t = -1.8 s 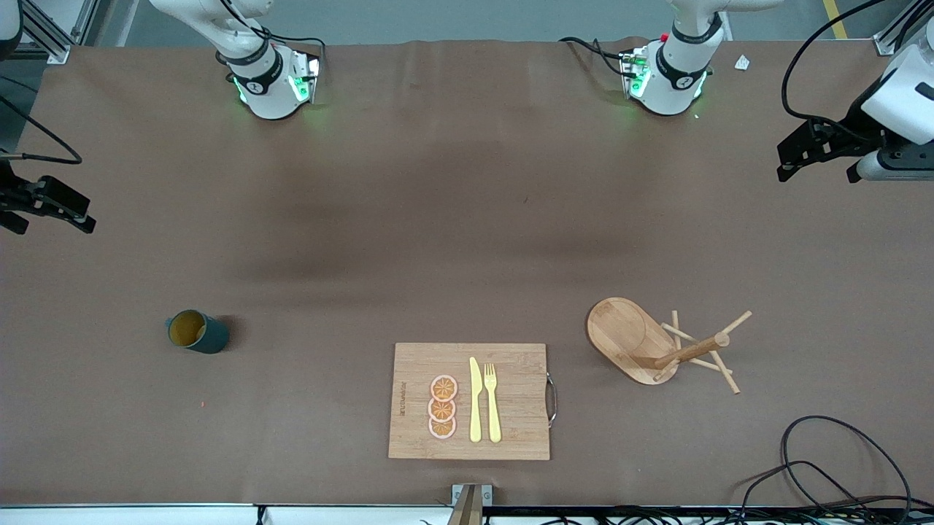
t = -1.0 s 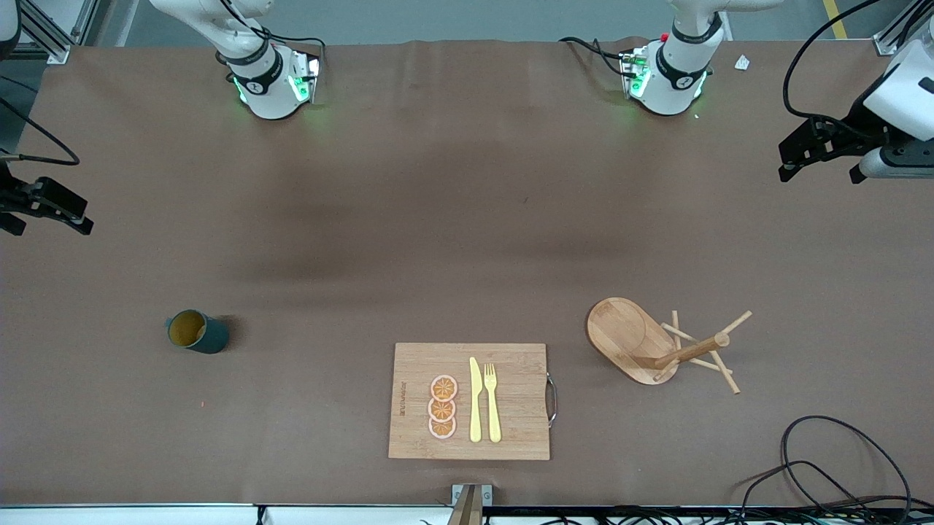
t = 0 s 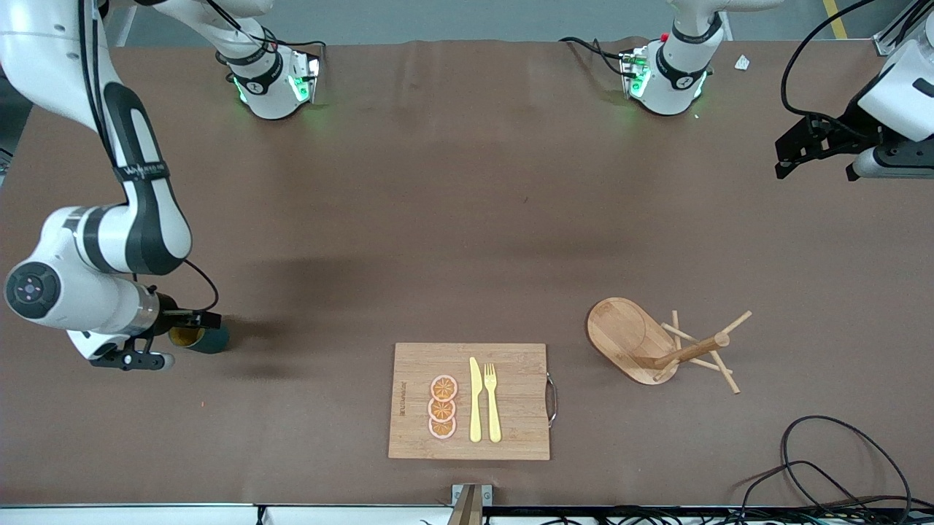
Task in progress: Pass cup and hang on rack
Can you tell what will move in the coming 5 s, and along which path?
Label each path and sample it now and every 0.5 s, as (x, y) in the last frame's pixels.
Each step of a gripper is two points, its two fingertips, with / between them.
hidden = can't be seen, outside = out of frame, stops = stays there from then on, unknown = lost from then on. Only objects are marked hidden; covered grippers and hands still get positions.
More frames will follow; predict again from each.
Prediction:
dark teal cup: (197, 331) (197, 331) (197, 334) (232, 342) (354, 316) (453, 289) (529, 268) (540, 268) stops
robot's left gripper: (782, 173)/(848, 174) (780, 173)/(846, 175) (780, 171)/(846, 173) (776, 169)/(842, 172) (781, 161)/(847, 163) (767, 169)/(833, 172) (720, 181)/(783, 185) (676, 191)/(736, 190) (620, 207)/(675, 197) (551, 224)/(600, 206) (503, 231)/(543, 207)
robot's right gripper: (173, 321)/(215, 324) (194, 328)/(226, 332) (209, 332)/(212, 333) (229, 345)/(230, 345) (369, 313)/(372, 313) (490, 288)/(492, 288) (540, 263)/(542, 263) (530, 260)/(554, 265) (486, 290)/(527, 299) (346, 349)/(390, 356) (212, 367)/(260, 373)

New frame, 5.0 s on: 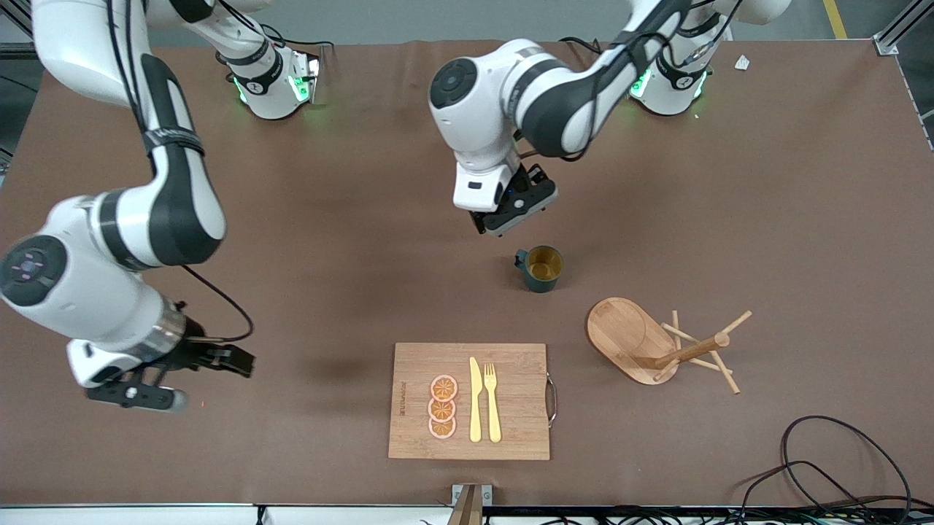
dark teal cup: (540, 268) (540, 268) (540, 268) (540, 268) (540, 268) (540, 270) (547, 275) (577, 272) (607, 269) (628, 275) (636, 293)
robot's left gripper: (501, 232)/(541, 208) (488, 244)/(520, 218) (495, 254)/(523, 225) (506, 260)/(526, 233) (517, 264)/(534, 241) (524, 258)/(530, 252) (524, 269)/(530, 262) (534, 247)/(541, 239) (596, 237)/(602, 228) (649, 267)/(652, 257) (670, 297)/(672, 286)
robot's right gripper: (203, 366)/(251, 372) (109, 329)/(163, 334) (70, 266)/(128, 270) (62, 244)/(122, 248) (32, 237)/(94, 238) (23, 229)/(84, 233) stops

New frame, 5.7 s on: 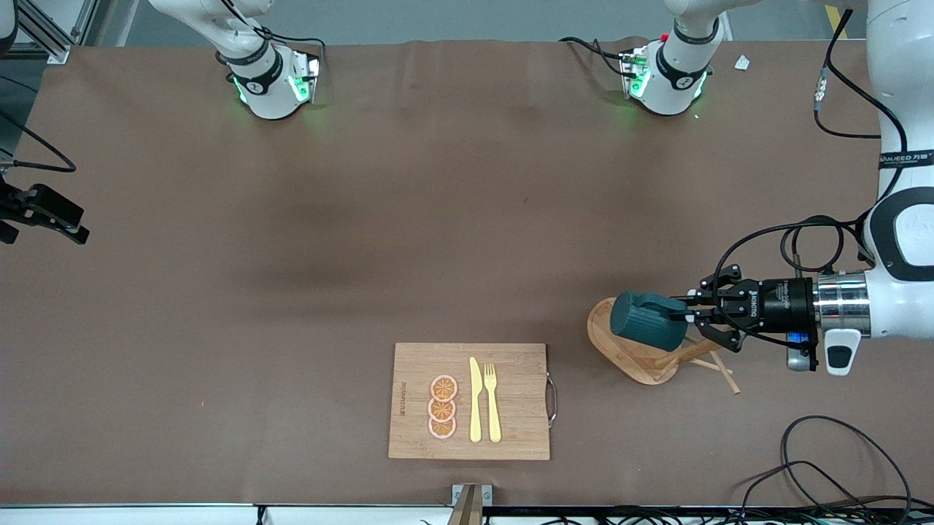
dark teal cup: (648, 319) (651, 324) (662, 329) stops
robot's left gripper: (672, 315)/(673, 303) (675, 320)/(676, 309) (687, 325)/(687, 314) (693, 329)/(693, 318) (693, 333)/(693, 322) (700, 347)/(699, 310) (716, 333)/(722, 288) (656, 294)/(688, 262) (643, 283)/(691, 267) (673, 254)/(732, 245) (711, 222)/(777, 216)

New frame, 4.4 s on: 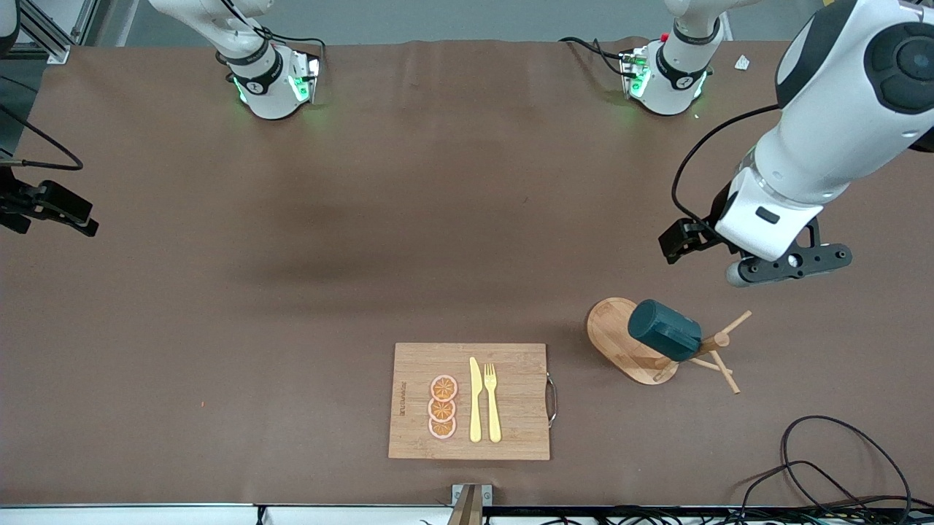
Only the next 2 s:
robot's left gripper: (672, 258)/(730, 248) (707, 228)/(773, 221) (752, 191)/(822, 193) (761, 175)/(832, 180) (751, 160)/(817, 165)

